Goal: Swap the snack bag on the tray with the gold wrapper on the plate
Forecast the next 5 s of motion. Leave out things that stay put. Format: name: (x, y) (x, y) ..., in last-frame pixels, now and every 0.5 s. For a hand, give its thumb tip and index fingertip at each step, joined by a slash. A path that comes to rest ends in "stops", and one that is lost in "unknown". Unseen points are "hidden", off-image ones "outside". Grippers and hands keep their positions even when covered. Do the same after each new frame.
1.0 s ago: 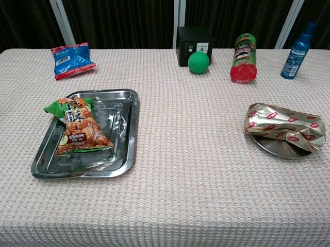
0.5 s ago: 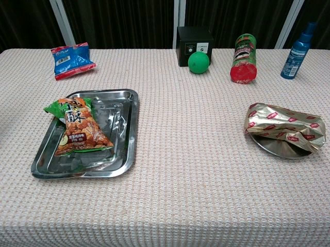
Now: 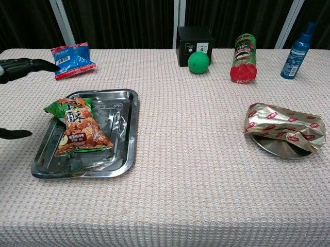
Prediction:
green and orange snack bag: (79, 126) (86, 128) (96, 119) (115, 95) (168, 84) (175, 95) stops
gold wrapper with red logos: (285, 126) (285, 126) (285, 126) (285, 126) (285, 126) (285, 126) (285, 126) (285, 126) (280, 125) (242, 113) (179, 136)
left robot hand: (31, 134)/(59, 69) (71, 143)/(110, 100) (84, 131)/(110, 106) (101, 108)/(128, 81) (158, 93)/(184, 63) (147, 96)/(170, 56) (109, 92)/(130, 44) outside outside outside outside
right robot hand: outside outside outside outside outside outside outside (278, 141)/(267, 91) (270, 131)/(268, 100) (235, 119)/(230, 79) (190, 129)/(172, 69)

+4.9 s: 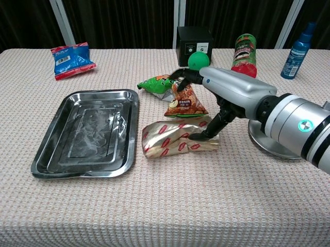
green and orange snack bag: (175, 96) (175, 96) (174, 96) (173, 97) (184, 78) (242, 67) (292, 110) (285, 125) stops
left robot hand: outside outside outside outside outside outside outside outside (25, 144)/(44, 80) (134, 161)/(167, 91) (166, 152)/(189, 109)
right robot hand: (189, 137)/(169, 78) (192, 95)/(184, 34) (173, 102)/(174, 51) (164, 105)/(166, 69) (176, 82)/(175, 52) (235, 70)/(237, 40) (286, 112)/(279, 86) (288, 137)/(271, 77) outside outside outside

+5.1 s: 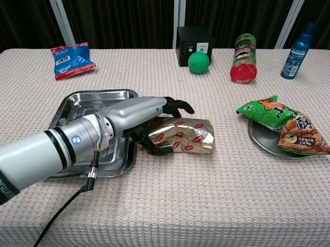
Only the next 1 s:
gold wrapper with red logos: (176, 135) (150, 101) (79, 117)
left robot hand: (172, 150)/(194, 112) (153, 111)/(164, 82) (76, 122)/(96, 85)

